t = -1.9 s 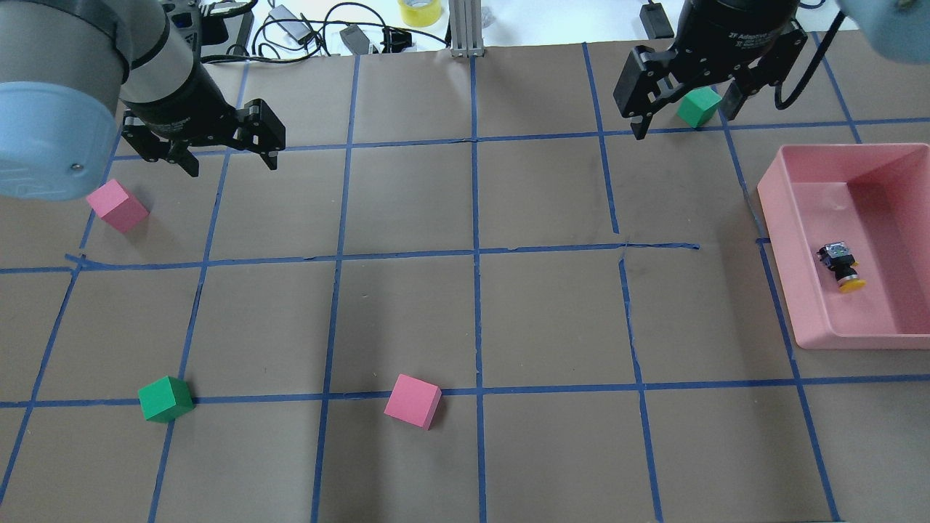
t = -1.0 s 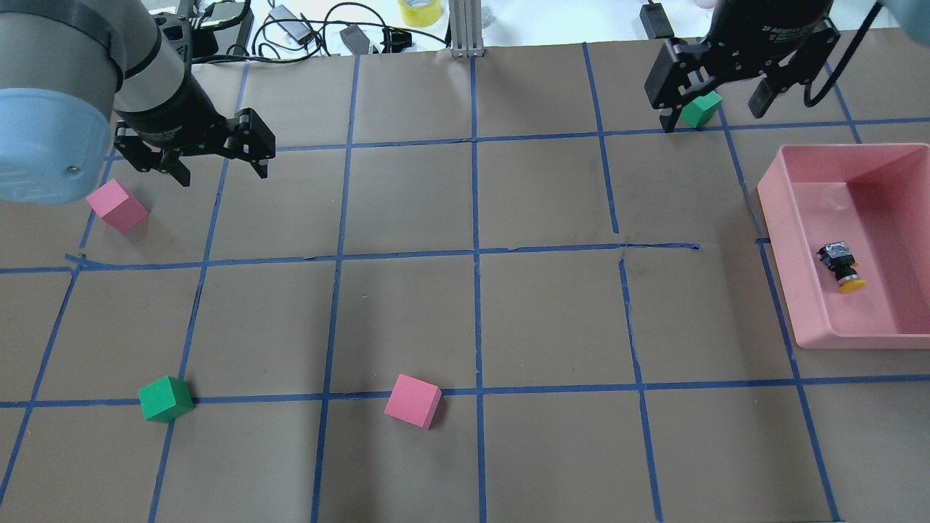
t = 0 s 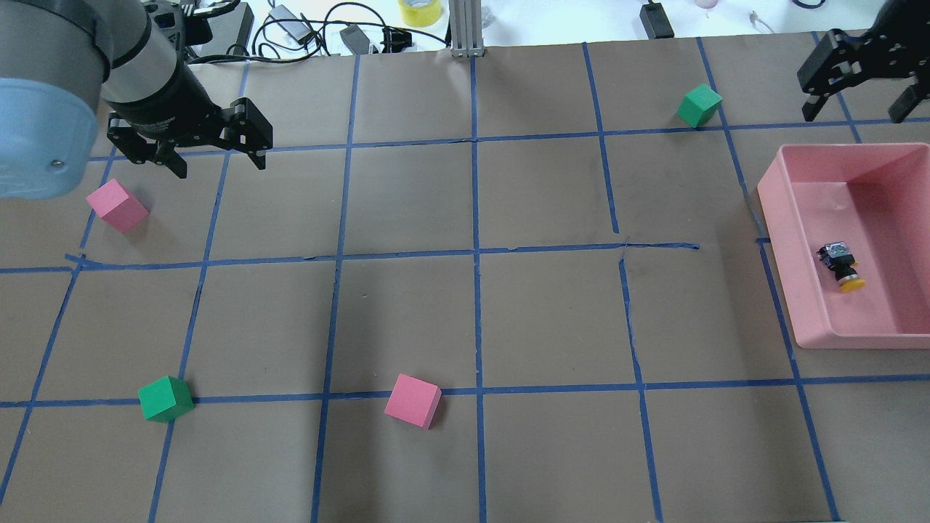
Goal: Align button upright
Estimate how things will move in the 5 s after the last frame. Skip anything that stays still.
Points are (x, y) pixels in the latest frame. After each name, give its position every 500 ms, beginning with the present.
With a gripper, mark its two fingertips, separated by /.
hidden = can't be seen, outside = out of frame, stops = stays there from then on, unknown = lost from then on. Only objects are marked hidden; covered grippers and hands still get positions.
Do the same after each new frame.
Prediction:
robot's left gripper: (187, 170)/(259, 161) (181, 173)/(256, 164) (170, 171)/(247, 163) (166, 166)/(245, 156) (184, 171)/(261, 165) stops
robot's right gripper: (812, 115)/(894, 118) (852, 139)/(919, 143) (857, 170)/(919, 172) (859, 181)/(918, 181) (848, 193)/(905, 192) (844, 216)/(899, 214) (841, 219)/(894, 216) (836, 222)/(888, 217) (828, 230)/(878, 226) (825, 233)/(876, 229) (821, 238)/(874, 234)

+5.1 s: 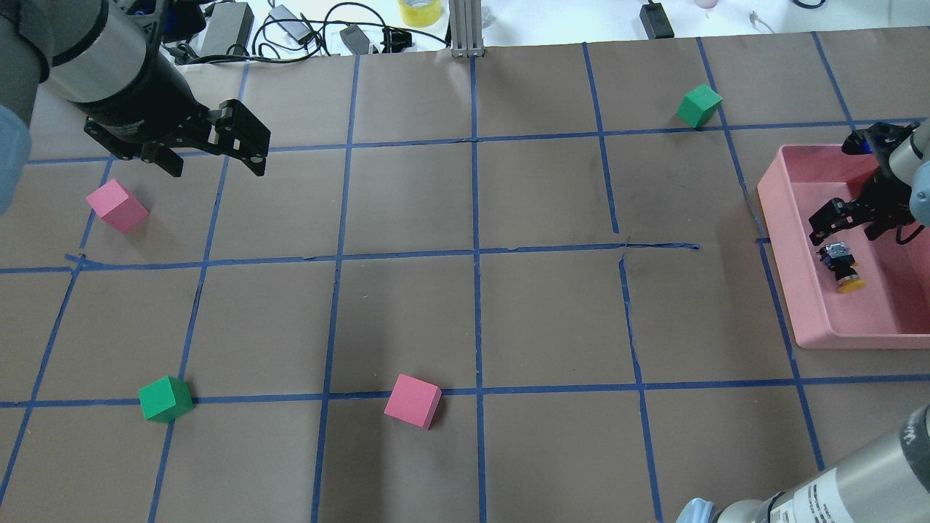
yellow-capped black push button: (841, 267) (841, 267) (841, 267) (841, 267) (846, 264) (863, 232) (857, 171) (753, 138) (614, 151) (527, 179) (477, 209)
robot's right gripper: (820, 240)/(873, 236) (815, 248)/(868, 244) (816, 250)/(865, 246) (824, 253)/(856, 250) (830, 251)/(853, 249) (852, 221)/(876, 219) (855, 140)/(881, 135) (741, 110)/(768, 107) (598, 122)/(623, 123) (502, 161)/(527, 163) (462, 190)/(484, 192)

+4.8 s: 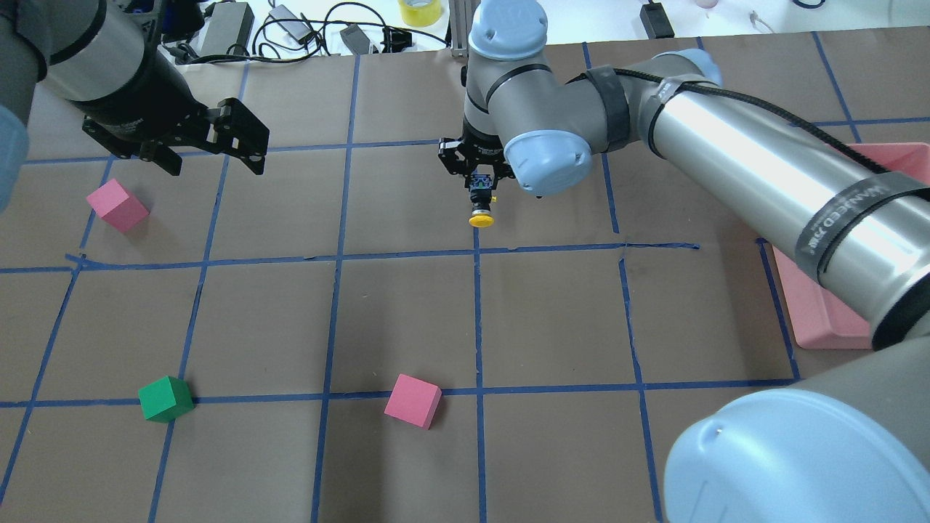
yellow-capped black push button: (481, 202) (470, 220) (464, 235) (465, 243) (462, 250) stops
robot's left gripper: (182, 169)/(258, 167) (182, 169)/(258, 167) (183, 169)/(259, 167) (183, 169)/(259, 167) (183, 169)/(259, 167) (184, 168)/(260, 167) (182, 161)/(257, 159) (173, 127)/(250, 123) (229, 170)/(299, 162) (295, 215)/(360, 206) (339, 247)/(401, 242)
robot's right gripper: (470, 180)/(493, 182) (453, 204)/(475, 206) (453, 219)/(475, 220) (455, 225)/(476, 226) (451, 231)/(474, 232) (440, 217)/(482, 219) (460, 189)/(518, 189) (581, 172)/(653, 169) (637, 180)/(717, 170) (645, 157)/(729, 148) (644, 151)/(730, 149)

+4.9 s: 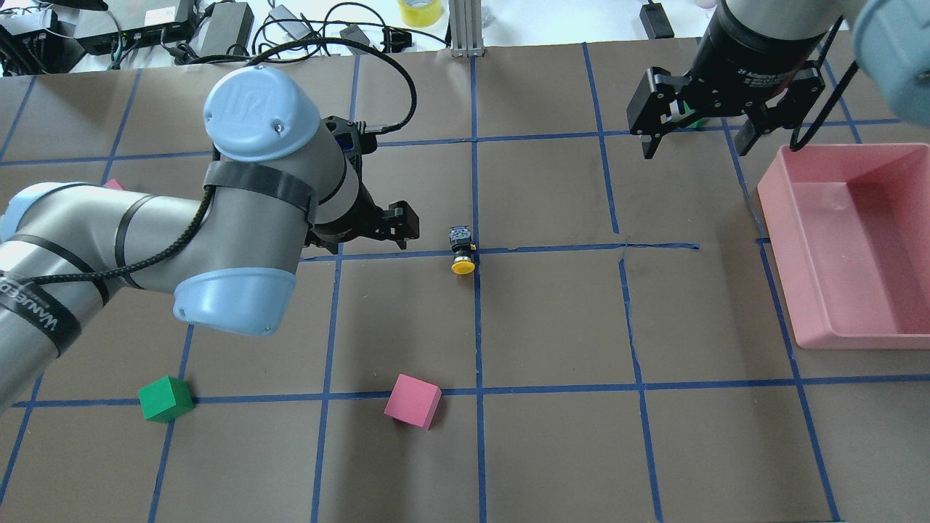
yellow-capped black push button: (462, 250) (462, 250) (462, 250) (462, 250) (462, 250) hidden hidden hidden hidden (468, 237) (482, 237)
robot's left gripper: (337, 245)/(399, 240) (350, 256)/(409, 248) (365, 256)/(421, 244) (388, 260)/(441, 244) (424, 250)/(473, 236) (441, 255)/(488, 252) (447, 261)/(477, 261) (446, 248)/(468, 247) (433, 231)/(455, 224) (468, 251)/(485, 234) (483, 246)/(492, 224)

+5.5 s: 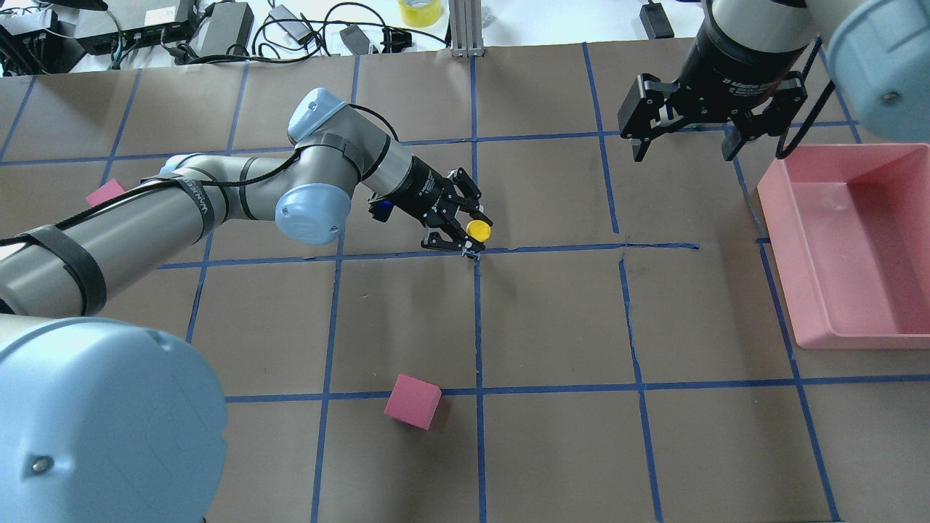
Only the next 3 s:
robot's left gripper: (481, 245)/(488, 225) (483, 250)/(492, 223) (460, 226)/(481, 177) (415, 190)/(456, 135) (286, 173)/(366, 154) (202, 149)/(282, 160) (205, 151)/(279, 164)

